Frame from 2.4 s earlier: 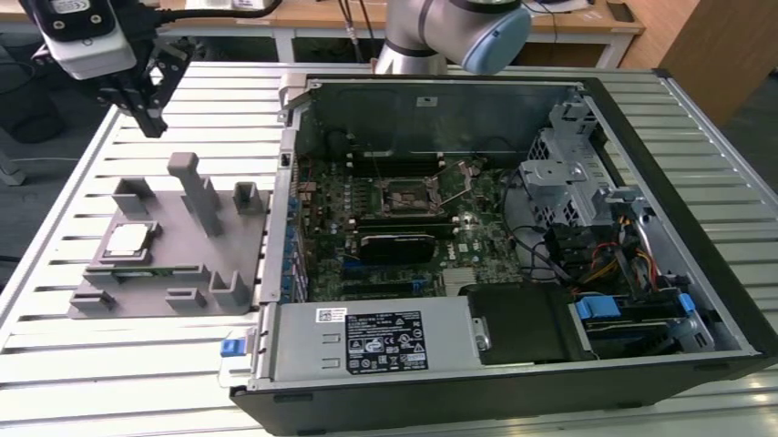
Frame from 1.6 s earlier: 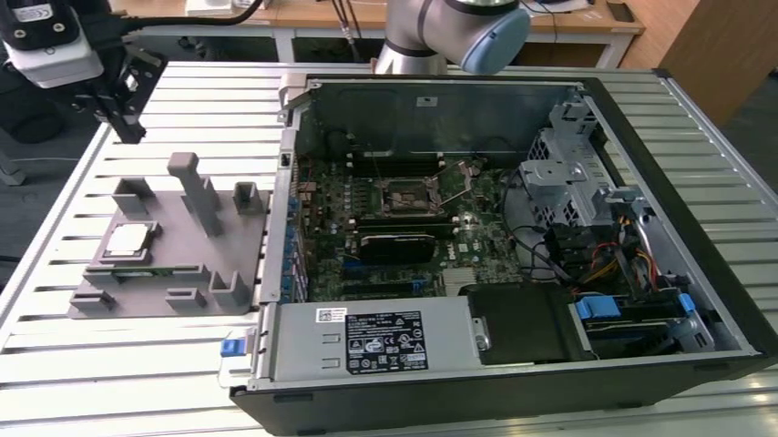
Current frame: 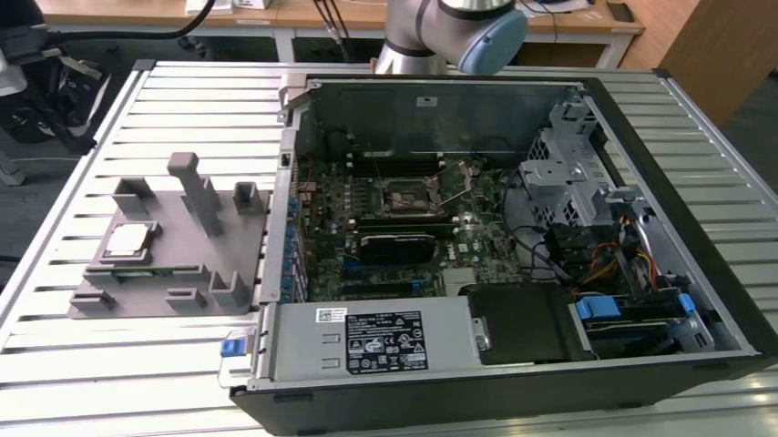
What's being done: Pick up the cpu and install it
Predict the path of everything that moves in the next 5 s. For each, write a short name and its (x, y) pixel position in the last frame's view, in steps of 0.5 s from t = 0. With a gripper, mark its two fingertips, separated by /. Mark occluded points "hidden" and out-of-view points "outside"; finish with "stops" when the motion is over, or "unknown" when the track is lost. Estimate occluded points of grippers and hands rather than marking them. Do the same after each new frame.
gripper: (89, 154)/(89, 154) (80, 155)/(80, 155) (77, 158)/(76, 158) (78, 162)/(77, 162) (79, 165)/(79, 165) (82, 166)/(81, 166) (89, 171)/(79, 170) (100, 177)/(73, 176) (112, 179)/(65, 179) (118, 182)/(55, 183) (118, 188)/(57, 188)

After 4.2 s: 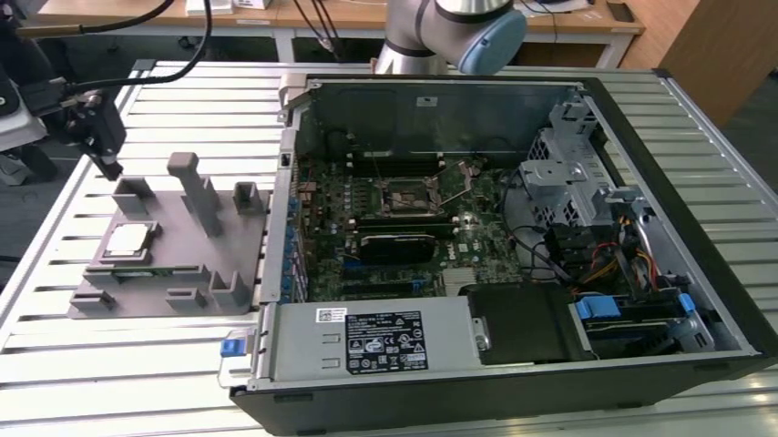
gripper: (116, 180)/(61, 181) (116, 184)/(54, 185) (120, 189)/(59, 190) (123, 194)/(63, 195) (123, 198)/(64, 199) (126, 201)/(66, 201) (130, 206)/(71, 206) (133, 210)/(75, 210) (137, 213)/(80, 213) (140, 217)/(83, 217) (143, 220)/(88, 221)

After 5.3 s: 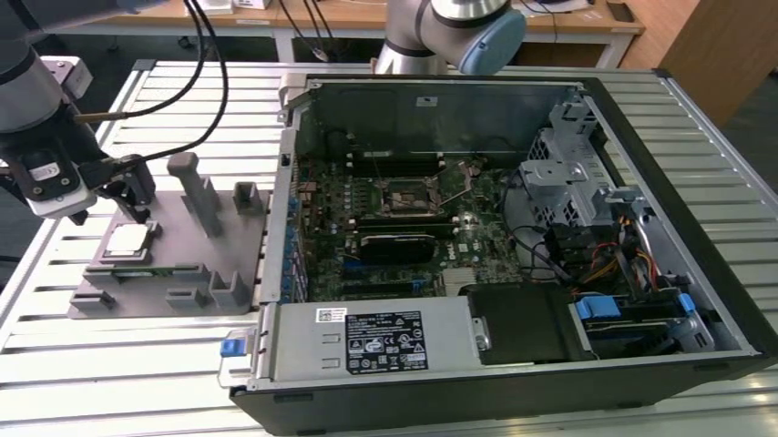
gripper: (144, 222)/(89, 223) (146, 224)/(91, 225) (148, 226)/(94, 226) (149, 229)/(95, 229) (150, 230)/(97, 231) (150, 232)/(98, 233) (151, 234)/(99, 234) (152, 235)/(101, 236) (153, 237)/(102, 237) stops

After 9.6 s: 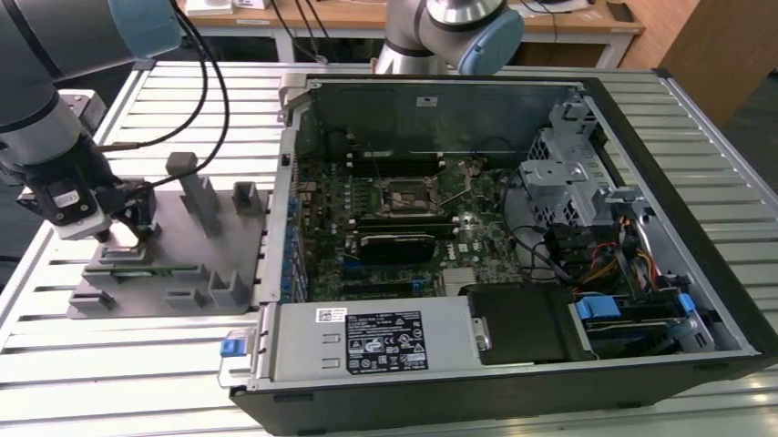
silver square CPU: (123, 233) (121, 231) (120, 229) (118, 228) (117, 226) (116, 225) stops

